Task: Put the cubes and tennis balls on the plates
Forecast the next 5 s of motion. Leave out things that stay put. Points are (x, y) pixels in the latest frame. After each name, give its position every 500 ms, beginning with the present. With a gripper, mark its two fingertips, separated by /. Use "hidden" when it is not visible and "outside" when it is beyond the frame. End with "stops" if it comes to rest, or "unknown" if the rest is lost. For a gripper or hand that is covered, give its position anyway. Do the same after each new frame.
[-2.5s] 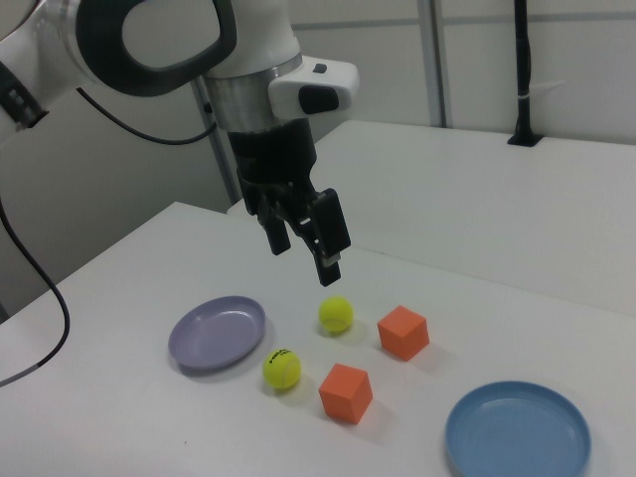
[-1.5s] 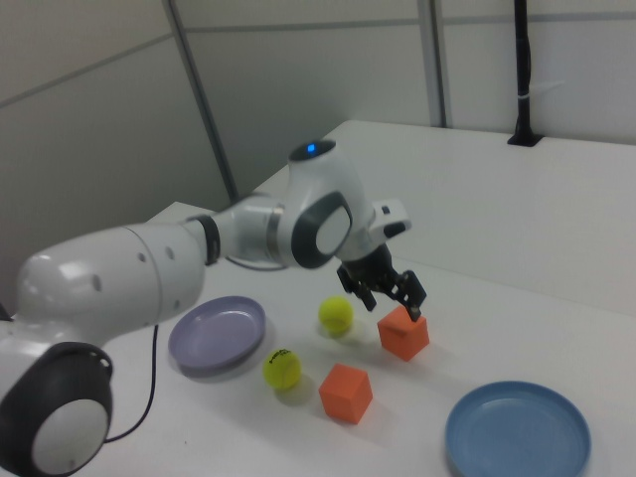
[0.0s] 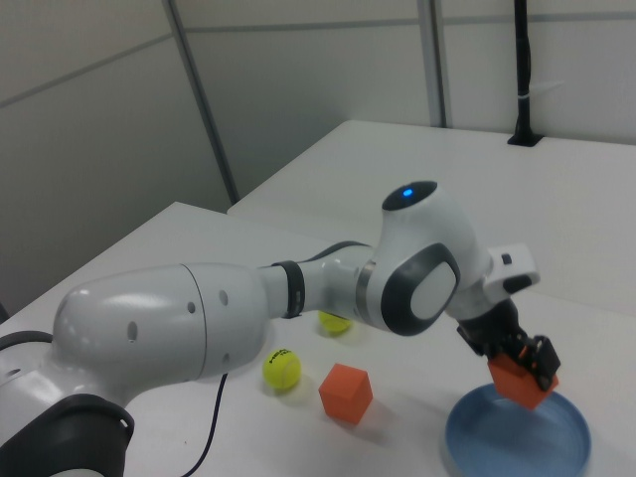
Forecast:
orange cube: (523, 378) (533, 397) (543, 416) stops
orange cube: (346, 394) (346, 394) (346, 394) (356, 388) (366, 382) (399, 394) (438, 412) (478, 430) (486, 433) stops
yellow tennis ball: (336, 314) (336, 314) (336, 314) (336, 314) (336, 314) (336, 314) (336, 314) (336, 314) (334, 310) (331, 306) (328, 301)
gripper: (545, 384)/(511, 373) (533, 409)/(484, 391) (379, 357)/(333, 349) (358, 390)/(314, 385) (376, 394)/(347, 393) (498, 421)/(463, 412) (518, 416)/(465, 402) (394, 313)/(351, 308) (347, 293)/(307, 293) (350, 308)/(316, 312) (348, 303)/(322, 306)

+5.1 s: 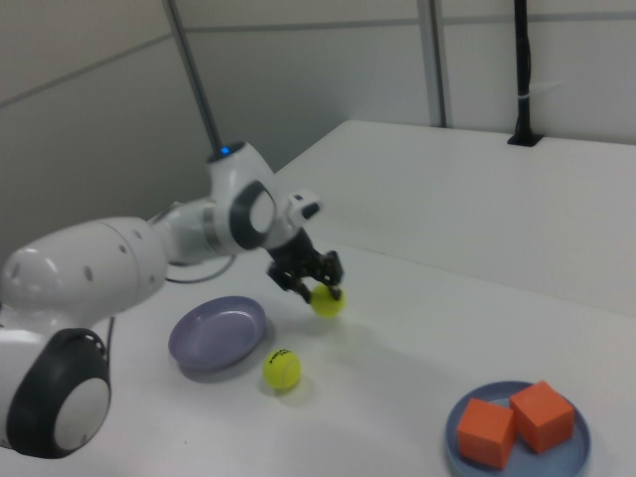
yellow tennis ball: (328, 300) (235, 307) (200, 326) (188, 337) stops
yellow tennis ball with black logo: (281, 369) (281, 369) (281, 369) (281, 369) (282, 365) (283, 356) (281, 348) (260, 340) (239, 332) (232, 333) (235, 338)
gripper: (336, 296)/(310, 299) (236, 298)/(210, 301) (209, 312)/(175, 315) (248, 291)/(208, 298) (290, 341)/(249, 347) (303, 372)/(264, 378) (289, 337)/(261, 342) (236, 308)/(204, 313) (243, 293)/(201, 300) (285, 256)/(238, 256) (287, 260)/(241, 252)

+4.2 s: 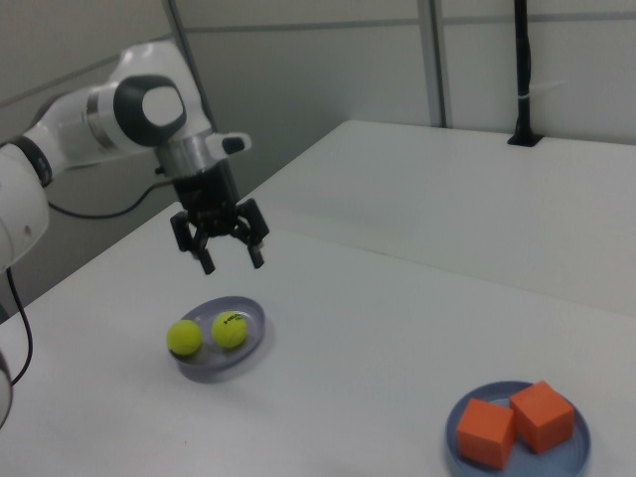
gripper: (258, 265)/(213, 271) (289, 265)/(241, 259) (296, 265)/(250, 255) (301, 272)/(256, 260) (300, 281)/(256, 266) stops

